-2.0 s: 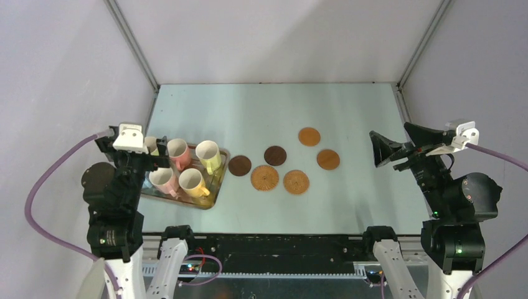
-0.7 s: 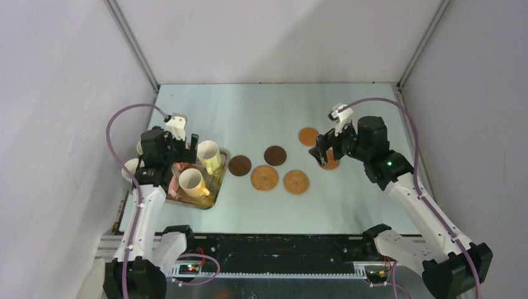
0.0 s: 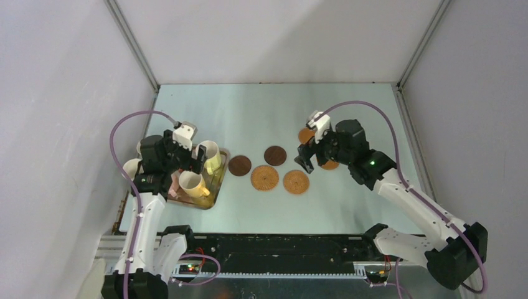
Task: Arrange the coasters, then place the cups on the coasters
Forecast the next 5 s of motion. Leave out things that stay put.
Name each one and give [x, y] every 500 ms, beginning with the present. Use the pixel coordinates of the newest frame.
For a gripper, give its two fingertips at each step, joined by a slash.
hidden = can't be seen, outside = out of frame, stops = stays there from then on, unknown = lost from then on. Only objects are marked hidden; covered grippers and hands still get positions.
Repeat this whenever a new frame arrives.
dark brown coaster: [239, 165] [239, 165] [239, 165] [239, 165] [239, 165] [239, 165] [239, 165] [251, 150] [272, 123] hidden hidden
left gripper: [176, 140]/[202, 149] [153, 145]/[185, 149] [140, 146]/[174, 148] stops
right gripper: [295, 160]/[309, 173] [235, 151]/[246, 158] [218, 151]/[228, 156] [236, 157]/[245, 164] [248, 156]/[259, 149] [245, 156]/[257, 149] [247, 162]/[258, 153] [255, 148]/[266, 140] [275, 126]/[285, 120] [274, 132]/[285, 129] [271, 138]/[283, 140]

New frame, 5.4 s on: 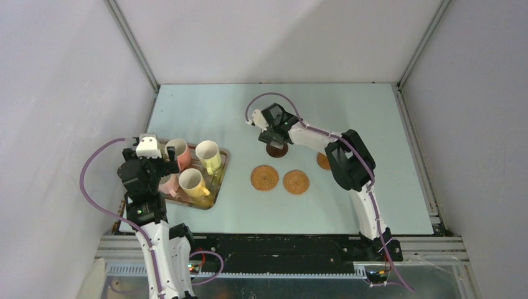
dark brown coaster: [276, 149] [299, 125] [303, 122] stops
light wooden coaster: hidden [317, 136] [317, 136] [317, 136] [323, 133] [329, 130] hidden hidden [346, 129] stops
right gripper: [269, 144]/[282, 148] [293, 125]/[304, 129] [297, 122]/[308, 125] [312, 131]/[323, 131] [319, 131]/[330, 130] [327, 131]/[337, 128] [334, 131]/[346, 127] [325, 134]/[337, 129] [334, 132]/[345, 130] [343, 124]/[355, 124] [339, 130]/[355, 132]

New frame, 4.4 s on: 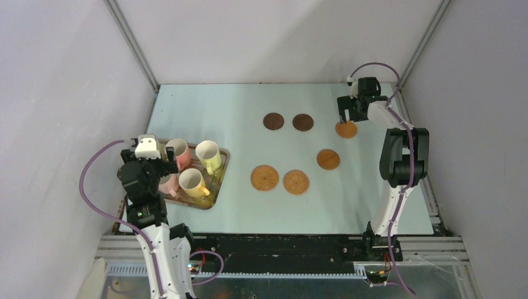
light wooden coaster: [346, 129] [346, 129] [339, 126] [332, 125] hidden hidden [329, 124] stops
light wooden coaster: [328, 159] [328, 159] [328, 159] [328, 159] [328, 159] [328, 159] [338, 151] [349, 137] [354, 127] stops
right gripper: [343, 122]/[354, 121] [340, 130]/[357, 132] [331, 131]/[348, 132] [324, 132]/[342, 131] [323, 140]/[339, 136] [322, 157]/[336, 151] [334, 148]/[345, 143] [347, 133]/[356, 130] [352, 125]/[361, 122] [354, 125]/[362, 122] [314, 149]/[322, 143]

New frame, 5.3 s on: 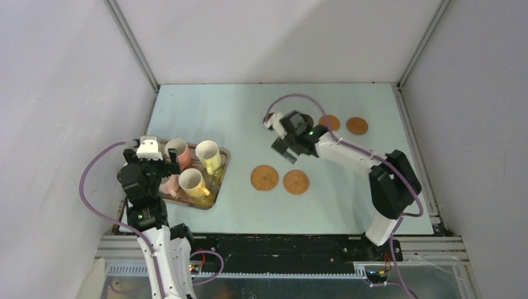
woven tan coaster: [296, 182] [300, 177] [328, 163] [370, 148] [389, 137] [387, 132] [384, 127] stops
right gripper: [293, 162]/[302, 154] [299, 184]/[307, 174] [327, 167]/[336, 158] [367, 151]/[376, 144] [384, 139]/[393, 133] [381, 135]/[390, 129] [379, 130]/[388, 125] [327, 120]/[341, 125] [285, 130]/[302, 138] [275, 184]/[283, 177] [265, 189]/[271, 179]

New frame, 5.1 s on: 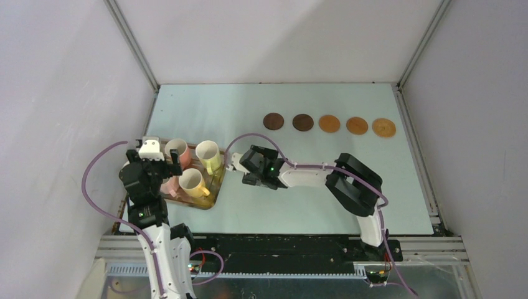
woven tan coaster: hidden hidden [251, 135] [251, 135] hidden hidden [249, 124] [245, 123] stops
right gripper: [263, 186]/[269, 176] [253, 158]/[260, 150] [250, 146]/[259, 137] [254, 135]/[263, 129] [250, 138]/[258, 131] [245, 140]/[254, 134] [249, 132]/[258, 126] [247, 131]/[256, 125] [250, 126]/[262, 126] [264, 115]/[285, 126] [274, 125]/[286, 127]

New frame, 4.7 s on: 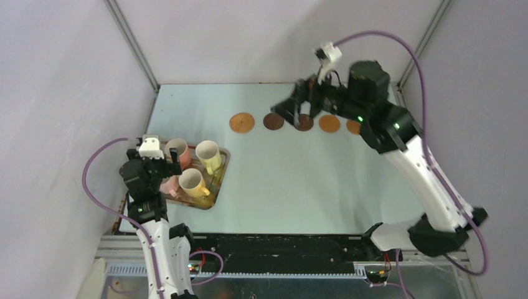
right gripper: [271, 109]/[297, 126] [276, 133]/[281, 128] [276, 136]/[279, 130] [277, 138]/[277, 132] [278, 141]/[274, 136] [275, 118]/[277, 114] [236, 141]/[247, 141] [217, 162]/[229, 154] [211, 167]/[222, 159] [210, 167]/[221, 161] [214, 164]/[218, 162]

